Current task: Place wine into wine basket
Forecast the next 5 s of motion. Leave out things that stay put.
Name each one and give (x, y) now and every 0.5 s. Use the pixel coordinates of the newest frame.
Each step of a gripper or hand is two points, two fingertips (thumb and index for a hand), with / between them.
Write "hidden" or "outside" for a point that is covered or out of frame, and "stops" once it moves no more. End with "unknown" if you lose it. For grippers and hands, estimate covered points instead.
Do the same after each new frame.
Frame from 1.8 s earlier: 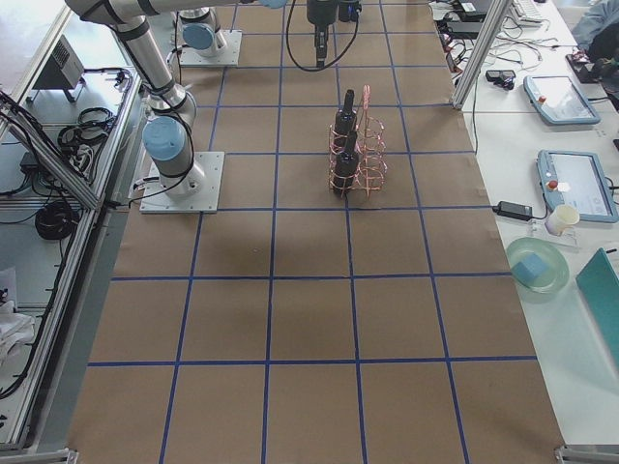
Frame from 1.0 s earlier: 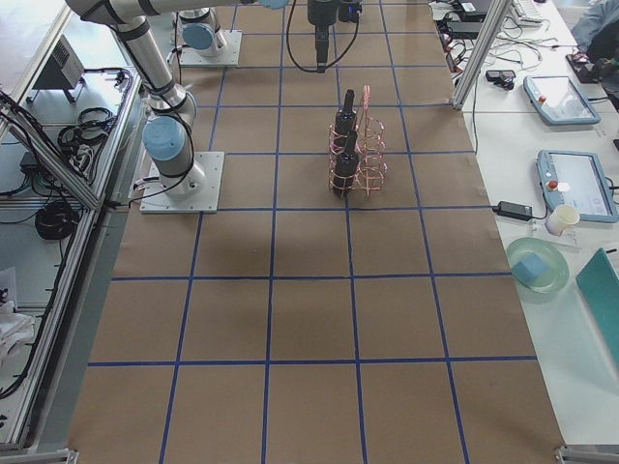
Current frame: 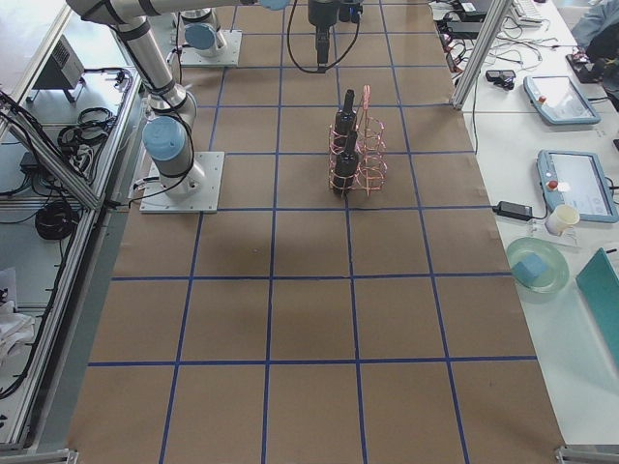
robot's right gripper: (321, 56)/(321, 75) (321, 65)/(321, 72) (322, 68)/(322, 68) (322, 69)/(322, 69) (322, 69)/(322, 69) (322, 67)/(322, 71) (322, 68)/(322, 70) (322, 64)/(323, 74) stops

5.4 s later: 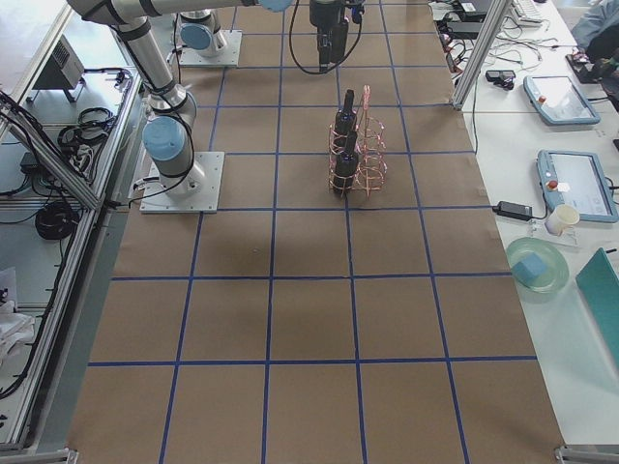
dark wine bottle: (339, 35) (319, 52) (311, 55) (305, 56) (301, 58) (301, 59) (299, 60) stops
robot's left gripper: outside/(345, 3) (324, 21)/(324, 26) (313, 30)/(313, 35) (306, 29)/(306, 34) (302, 29)/(302, 34) (302, 31)/(302, 36) (304, 23)/(304, 35) (315, 0)/(318, 14) outside outside outside
robot's right gripper: (322, 62)/(323, 75) (322, 62)/(323, 75) (322, 60)/(322, 75) (322, 58)/(322, 75) (320, 56)/(321, 75) (319, 56)/(319, 75) (318, 55)/(318, 74) (319, 56)/(317, 75) (319, 56)/(317, 75) (310, 34)/(312, 52) (298, 12)/(297, 29)

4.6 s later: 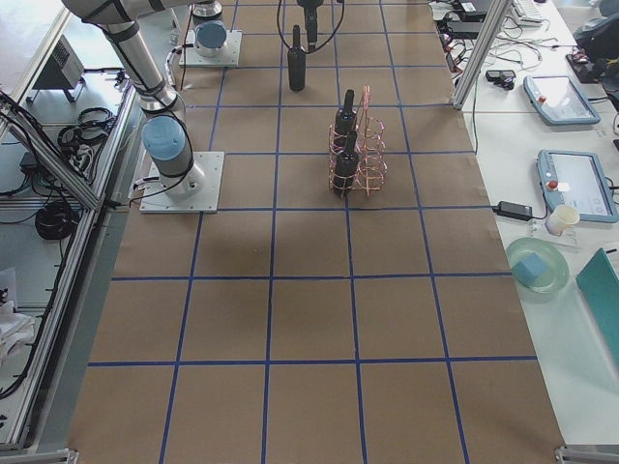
robot's right gripper: (309, 30)/(310, 48) (297, 11)/(295, 28) (290, 9)/(286, 25) (291, 24)/(287, 38) (300, 24)/(297, 39) (302, 28)/(299, 43) (300, 32)/(298, 45) (298, 34)/(297, 45) (297, 37)/(297, 44) (296, 38)/(296, 43) (297, 33)/(296, 38)

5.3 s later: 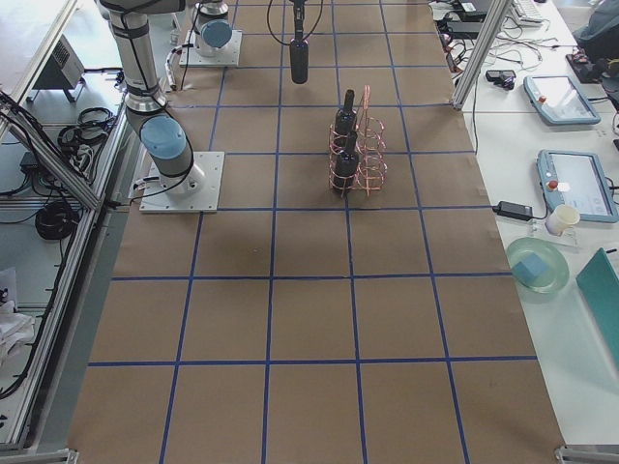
dark wine bottle: (299, 52) (305, 61) (320, 81) (333, 98) (340, 105) (347, 112) (349, 116) (349, 119) stops
robot's right gripper: (301, 30)/(300, 36) (305, 38)/(305, 43) (317, 61)/(317, 67) (339, 72)/(340, 78) (353, 80)/(353, 87) (355, 86)/(355, 93) (353, 89)/(353, 96) (353, 93)/(353, 100) stops

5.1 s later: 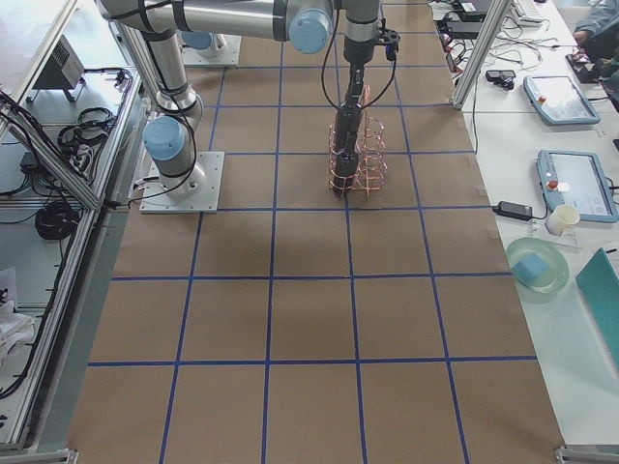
dark wine bottle: (348, 124) (348, 127) (348, 129) (348, 132) (347, 135) (347, 138) stops
person's hand: (583, 40)/(579, 44) (572, 29)/(567, 33) (561, 19)/(555, 23) (550, 9)/(542, 12) (563, 21)/(557, 24) (578, 34)/(574, 37) (584, 43)/(580, 46) (585, 44)/(581, 47) (584, 42)/(580, 45) (583, 41)/(579, 44) outside
robot's right gripper: (353, 97)/(353, 104) (353, 99)/(353, 106) (352, 103)/(352, 110) (352, 108)/(352, 115) (351, 112)/(350, 119) (349, 115)/(349, 122) (349, 117)/(348, 124) (347, 121)/(347, 128) (349, 119)/(348, 129) (354, 101)/(352, 121) (337, 72)/(336, 91)

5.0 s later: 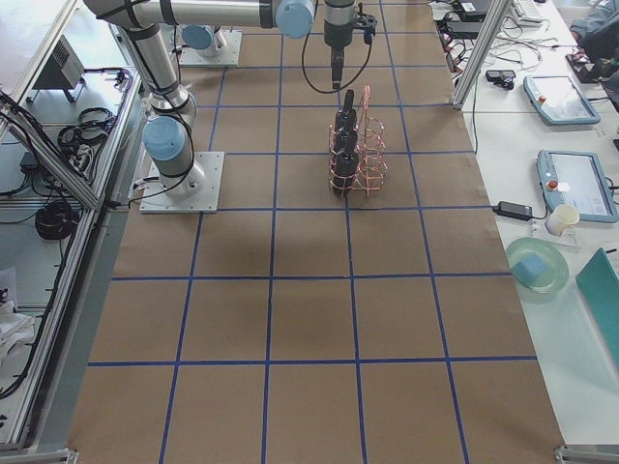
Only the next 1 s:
robot's right gripper: (337, 72)/(336, 91) (331, 58)/(334, 76) (335, 58)/(339, 77)

